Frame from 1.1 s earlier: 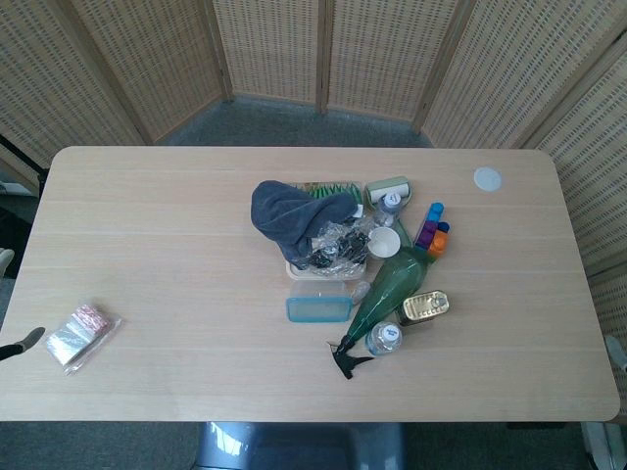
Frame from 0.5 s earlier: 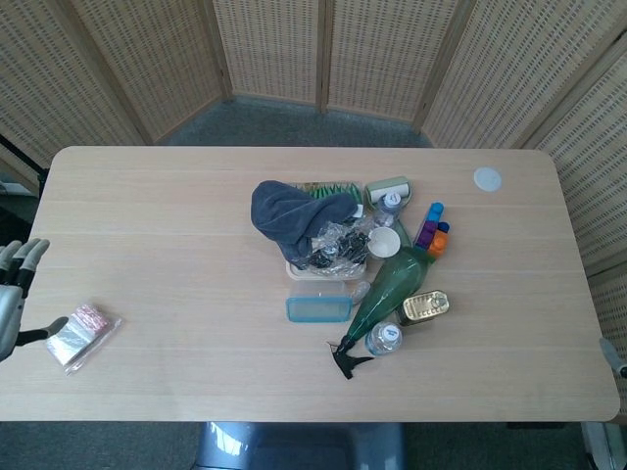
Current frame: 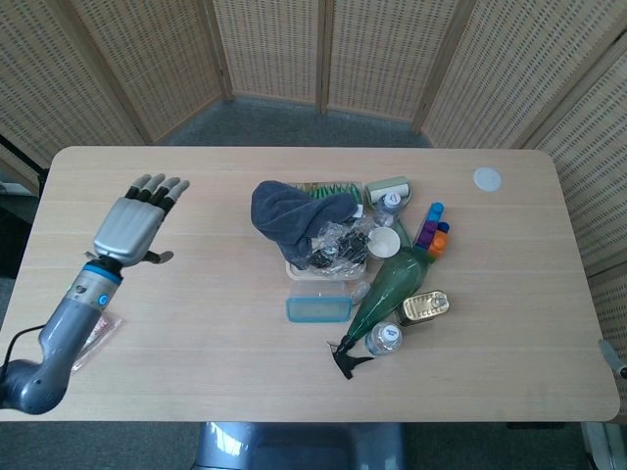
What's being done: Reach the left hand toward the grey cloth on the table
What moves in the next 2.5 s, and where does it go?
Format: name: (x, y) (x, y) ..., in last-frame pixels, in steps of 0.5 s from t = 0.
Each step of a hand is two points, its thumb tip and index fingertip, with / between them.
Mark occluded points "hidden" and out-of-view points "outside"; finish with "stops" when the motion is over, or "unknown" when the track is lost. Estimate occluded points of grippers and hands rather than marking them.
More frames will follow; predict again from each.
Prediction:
grey cloth: (296, 217) (296, 217) (296, 218) (296, 223) (293, 226) (281, 208)
left robot hand: (171, 255)/(187, 182) (223, 250)/(252, 190) (252, 245)/(279, 191) (268, 235)/(288, 207) (274, 227)/(287, 209) (269, 192)/(281, 175)

